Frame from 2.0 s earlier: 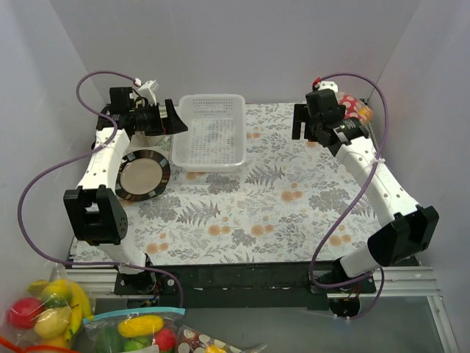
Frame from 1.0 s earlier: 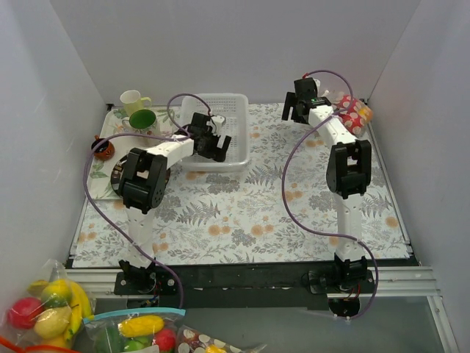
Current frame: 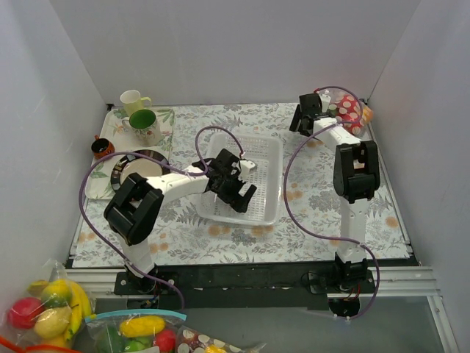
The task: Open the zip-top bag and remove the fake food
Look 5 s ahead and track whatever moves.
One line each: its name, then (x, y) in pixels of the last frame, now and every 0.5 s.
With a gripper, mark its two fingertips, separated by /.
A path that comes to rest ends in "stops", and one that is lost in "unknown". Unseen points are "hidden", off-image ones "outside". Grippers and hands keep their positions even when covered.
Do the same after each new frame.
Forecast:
white perforated plastic basket: (241, 178) (241, 182) (241, 182) (241, 182) (241, 181) (241, 181) (242, 179) (231, 175) (233, 179) (227, 180) (227, 180)
clear polka-dot zip-top bag: (345, 113) (345, 113) (343, 115) (325, 133) (324, 157) (326, 155) stops
red fake pomegranate: hidden hidden hidden (307, 129) (304, 156) hidden (303, 154) (303, 154) (303, 154) (303, 154) (306, 150)
green fake bell pepper: (331, 115) hidden hidden hidden (329, 167) hidden (320, 171) (320, 171) (320, 171) (324, 171) (327, 167)
robot's left gripper: (229, 197)/(246, 211) (239, 155)/(258, 169) (209, 135)/(230, 142) (212, 137)/(233, 143) (213, 137)/(233, 143) (214, 128)/(235, 135) (208, 139)/(229, 148) (201, 148)/(220, 159) (199, 144)/(220, 154) (190, 143)/(212, 151) (191, 145)/(213, 154)
robot's right gripper: (299, 130)/(319, 136) (297, 103)/(315, 115) (308, 127)/(308, 127) (310, 165)/(310, 165) (334, 180)/(342, 185) (282, 170)/(300, 164) (291, 171)/(307, 161) (295, 181)/(309, 170) (311, 173)/(322, 165) (301, 185)/(312, 175) (312, 175)/(315, 172)

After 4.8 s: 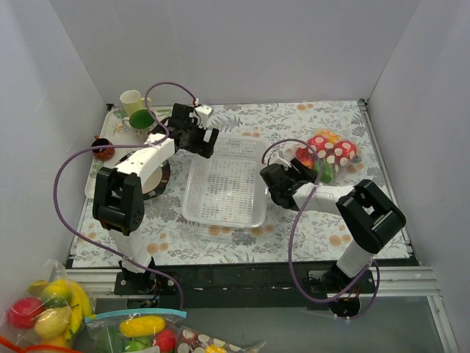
white perforated plastic basket: (227, 180) (227, 180) (229, 183) (236, 186) (240, 190) (238, 195) (236, 201) (245, 202) (261, 203) (283, 206) (289, 207)
clear polka-dot zip-top bag: (326, 155) (328, 153) (311, 154) (303, 154) (303, 155) (303, 157) (303, 159) (302, 143) (309, 137) (309, 125) (271, 140)
red fake pomegranate: (303, 154) (308, 145) (298, 144) hidden hidden hidden hidden hidden (302, 124) (304, 113) (264, 131)
green fake bell pepper: (324, 171) (330, 164) (308, 167) (293, 170) (291, 170) (290, 170) (292, 170) (289, 151) (296, 148) (294, 145) (260, 162)
robot's left gripper: (190, 144)/(212, 152) (192, 149)/(213, 157) (198, 169)/(219, 172) (207, 179)/(229, 179) (192, 184)/(215, 184) (196, 186)/(218, 187) (196, 188)/(218, 190) (209, 189)/(231, 189) (230, 196)/(252, 193) (253, 188)/(271, 183) (199, 156)/(219, 152)
robot's right gripper: (306, 179)/(316, 172) (313, 171)/(313, 171) (331, 123)/(331, 123) (325, 126)/(328, 126) (292, 142)/(306, 134) (271, 136)/(287, 128) (289, 150)/(289, 150) (305, 108)/(305, 108) (322, 103)/(322, 103) (329, 86)/(329, 86) (292, 104)/(292, 104)

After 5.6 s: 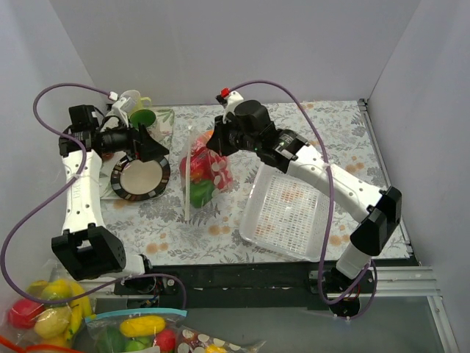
clear polka-dot zip-top bag: (204, 171) (197, 176) (203, 174) (195, 178) (192, 172) (187, 177) (197, 189) (200, 193) stops
red fake pomegranate: (195, 168) (187, 171) (191, 170) (185, 172) (188, 166) (185, 173) (192, 184) (195, 186) (196, 184) (192, 185) (191, 186)
green fake bell pepper: (201, 193) (187, 196) (196, 194) (180, 196) (172, 182) (170, 191) (171, 191) stops
robot's left gripper: (155, 143)/(169, 150) (165, 161)/(173, 172) (181, 162)/(190, 175) (183, 154)/(185, 156) (184, 145)/(185, 145) (186, 150)/(186, 152) (193, 164)/(194, 165) (198, 166)/(198, 167) (199, 164)/(200, 166) (199, 143)/(204, 165) (203, 147)/(205, 164)
robot's right gripper: (207, 145)/(207, 145) (200, 151)/(200, 151) (196, 152)/(196, 152) (195, 154)/(195, 154) (200, 159)/(206, 157) (221, 168)/(229, 154) (216, 167)/(218, 152) (216, 173)/(212, 160) (213, 166)/(212, 166) (203, 164)/(203, 164) (201, 166)/(201, 166)

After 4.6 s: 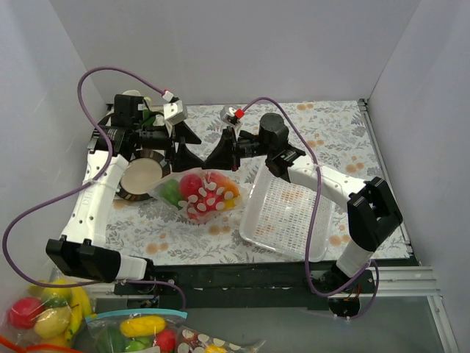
clear polka-dot zip-top bag: (199, 193) (199, 193) (199, 193) (199, 191) (200, 190) (201, 187) (208, 171) (205, 162) (198, 167) (199, 175) (202, 182)
red fake pomegranate: (191, 185) (191, 187) (191, 189) (191, 186) (192, 184) (194, 182) (203, 166) (203, 156) (202, 162) (207, 176) (213, 177)
green fake bell pepper: (173, 192) (173, 193) (173, 195) (174, 191) (175, 189) (177, 189) (185, 178) (184, 166) (182, 171) (186, 183) (191, 185)
robot's left gripper: (201, 142)/(206, 162) (204, 149)/(206, 162) (204, 157)/(204, 159) (202, 157)/(203, 165) (203, 156)/(203, 160) (203, 157)/(203, 159) (192, 155)/(193, 158) (156, 160)/(157, 162) (168, 158)/(169, 160) (179, 169)/(180, 171) (179, 171)/(180, 173)
robot's right gripper: (201, 165)/(201, 165) (200, 166)/(200, 166) (200, 167)/(200, 167) (199, 162)/(199, 162) (199, 162)/(199, 162) (201, 162)/(201, 162) (220, 140)/(220, 140) (226, 131)/(226, 131) (217, 148)/(220, 144) (210, 144)/(223, 128) (197, 172)/(212, 154)

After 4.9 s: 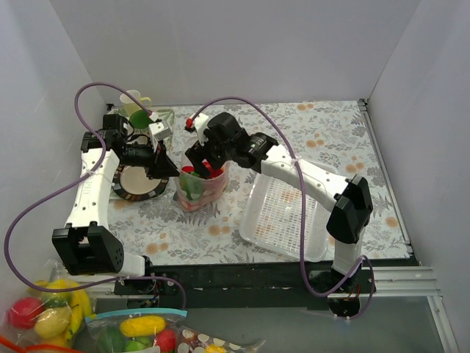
white perforated plastic basket: (289, 207) (289, 207) (289, 207) (295, 207) (298, 207) (298, 207) (298, 207) (298, 207) (298, 206) (299, 190) (299, 185)
clear polka-dot zip-top bag: (201, 181) (204, 186) (206, 196) stops
red fake pomegranate: (213, 174) (217, 191) (218, 206) (223, 211) hidden hidden hidden hidden hidden hidden (308, 165)
green fake bell pepper: (191, 185) (194, 184) (195, 201) (198, 207) (200, 210) (206, 221) (204, 213) (204, 213) (205, 216) (206, 216) (207, 219)
robot's left gripper: (179, 171)/(180, 173) (182, 173)/(183, 175) (182, 172)/(187, 186) (183, 161)/(190, 172) (192, 166)/(199, 172) (195, 174)/(196, 175) (193, 170)/(194, 171) (194, 171)/(194, 171) stops
robot's right gripper: (195, 170)/(210, 153) (208, 191)/(223, 173) (225, 215)/(231, 209) (221, 223)/(237, 206) (218, 221)/(235, 204) (220, 217)/(234, 203) (217, 203)/(232, 188) (281, 191)/(301, 186) (306, 194)/(326, 191) (293, 171)/(310, 164) (286, 151)/(309, 142)

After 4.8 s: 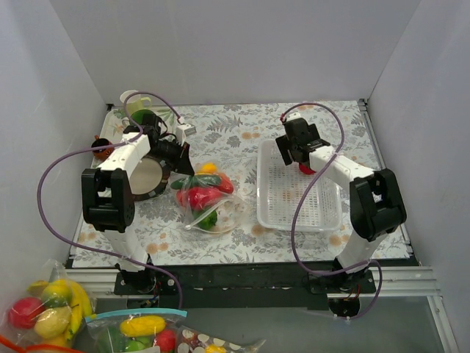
green fake bell pepper: (206, 218) (208, 220) (208, 221) (200, 221) hidden hidden (223, 199) hidden hidden (282, 201) (281, 201)
robot's right gripper: (292, 157)/(314, 148) (241, 191)/(244, 189) (218, 230)/(231, 214) (201, 226)/(218, 209) (191, 232)/(205, 214) (190, 230)/(205, 213) (215, 214)/(230, 201) (280, 177)/(300, 175) (270, 170)/(295, 165) (226, 220)/(230, 215) (221, 214)/(239, 199)

